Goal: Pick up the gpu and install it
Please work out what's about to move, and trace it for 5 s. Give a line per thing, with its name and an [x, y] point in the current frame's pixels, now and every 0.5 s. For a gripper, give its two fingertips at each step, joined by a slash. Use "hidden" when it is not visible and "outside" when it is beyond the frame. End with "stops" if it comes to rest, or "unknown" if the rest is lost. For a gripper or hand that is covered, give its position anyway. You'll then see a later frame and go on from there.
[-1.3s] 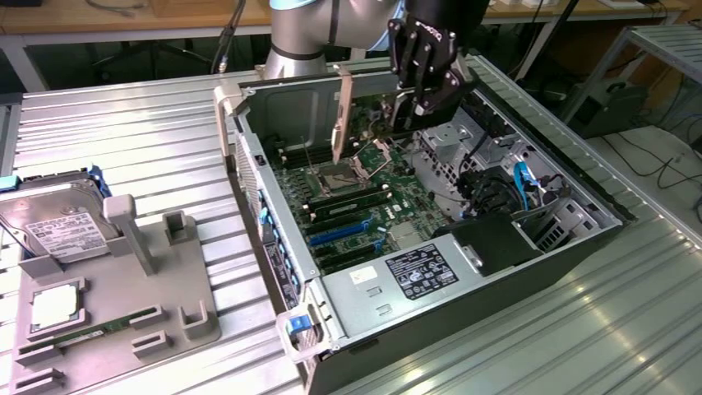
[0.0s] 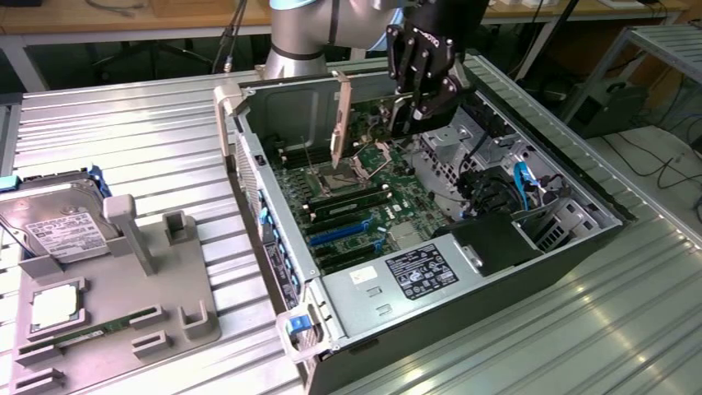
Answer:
graphics card with metal bracket: [392, 116] [391, 118] [390, 119] [390, 120] [389, 121] [388, 122] [387, 123] [387, 125] [386, 127] stops
gripper: [402, 121]/[409, 130] [401, 122]/[409, 131] [400, 123]/[408, 133] [399, 124]/[407, 134] [399, 125]/[407, 135] [398, 126]/[406, 136] [398, 128]/[406, 137] [397, 129]/[405, 139] [397, 130]/[404, 140] stops

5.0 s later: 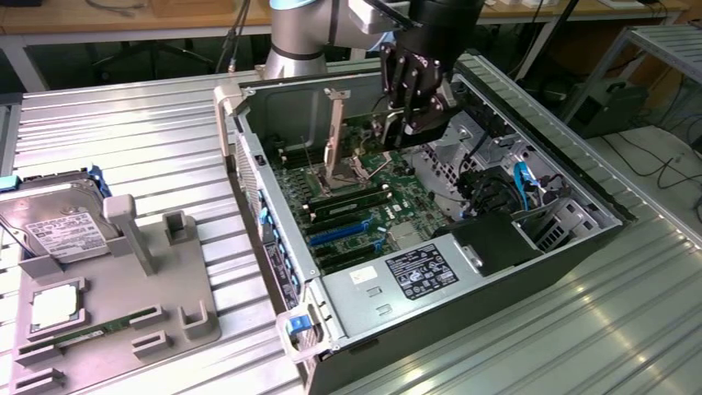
graphics card with metal bracket: [384, 131] [381, 132] [378, 133] [376, 135] [374, 140] [372, 146] [371, 151] [369, 155] [369, 157] [369, 159] [366, 163]
gripper: [394, 134]/[401, 144] [392, 135]/[399, 145] [388, 136]/[395, 146] [385, 137]/[392, 147] [384, 139]/[390, 148] [381, 146]/[388, 156] [379, 153]/[386, 163] [379, 154]/[386, 164] [379, 155]/[386, 165] [379, 157]/[386, 167] [377, 161]/[384, 170]

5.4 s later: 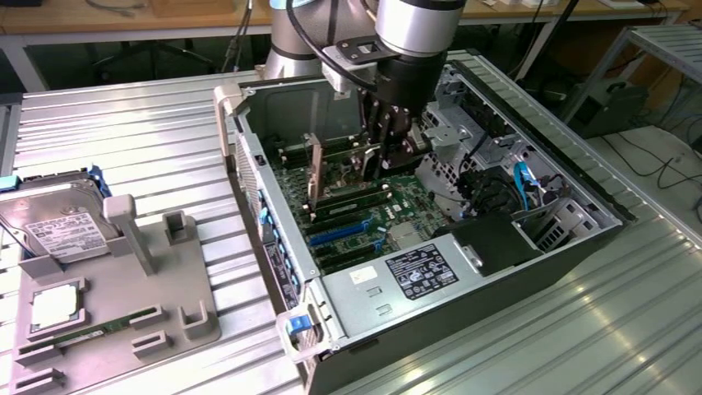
graphics card with metal bracket: [364, 167] [362, 169] [359, 171] [357, 174] [356, 177] [355, 180] [353, 183] [352, 185] [351, 188] stops
gripper: [374, 165]/[381, 175] [370, 168]/[376, 178] [366, 171]/[372, 181] [365, 173]/[371, 183] [363, 176]/[369, 186] [361, 181]/[367, 190] [358, 183]/[364, 193] [358, 185]/[364, 194] [357, 187]/[362, 197] stops

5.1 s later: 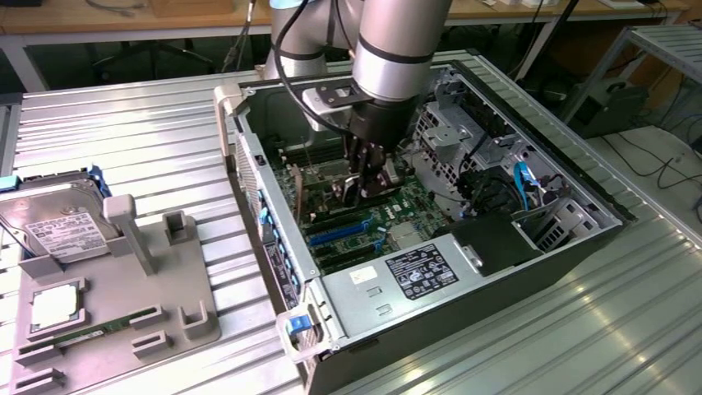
graphics card with metal bracket: [348, 193] [347, 195] [346, 196] [346, 198] [346, 199] [346, 201] [346, 203] [345, 205] [343, 207] stops
gripper: [355, 192]/[361, 201] [355, 193]/[360, 202] [355, 195]/[360, 204] [355, 197]/[360, 206] [354, 198]/[360, 208] [355, 201]/[361, 211] [356, 203]/[361, 213] [354, 207]/[359, 217] [351, 209]/[357, 219] stops

